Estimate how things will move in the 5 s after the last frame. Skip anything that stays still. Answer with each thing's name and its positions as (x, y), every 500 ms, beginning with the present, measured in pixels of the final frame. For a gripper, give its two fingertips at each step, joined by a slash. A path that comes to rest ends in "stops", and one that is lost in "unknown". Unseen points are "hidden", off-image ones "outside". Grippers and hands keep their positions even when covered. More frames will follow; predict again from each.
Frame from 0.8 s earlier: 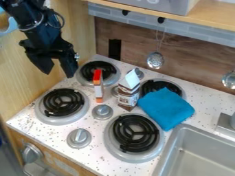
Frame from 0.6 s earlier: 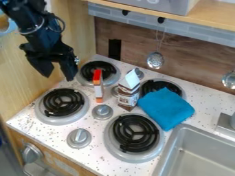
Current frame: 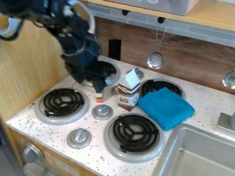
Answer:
chocolate milk carton: (129, 91) (129, 91) (129, 91) (129, 91) (129, 91) (128, 92) (123, 91) (128, 99) (133, 106) (138, 117) (146, 138)
black robot gripper: (80, 83)/(99, 92) (99, 85)/(118, 95) (106, 84)/(124, 93) (113, 84)/(131, 92) (117, 84)/(134, 93) (116, 85)/(133, 94) (110, 83)/(126, 93) (115, 90)/(131, 100) (120, 96)/(136, 107) (125, 106)/(141, 118) (134, 126)/(151, 141)

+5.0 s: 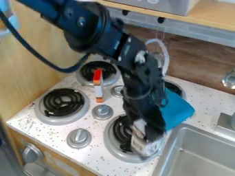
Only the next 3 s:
chocolate milk carton: (146, 138) (139, 155) (134, 165) (136, 166) (138, 165) (140, 163) (142, 162)
black robot gripper: (134, 126)/(151, 141) (127, 145)/(143, 161) (124, 155)/(138, 173) (125, 156)/(139, 173) (125, 152)/(141, 169) (125, 149)/(143, 165) (125, 147)/(144, 163)

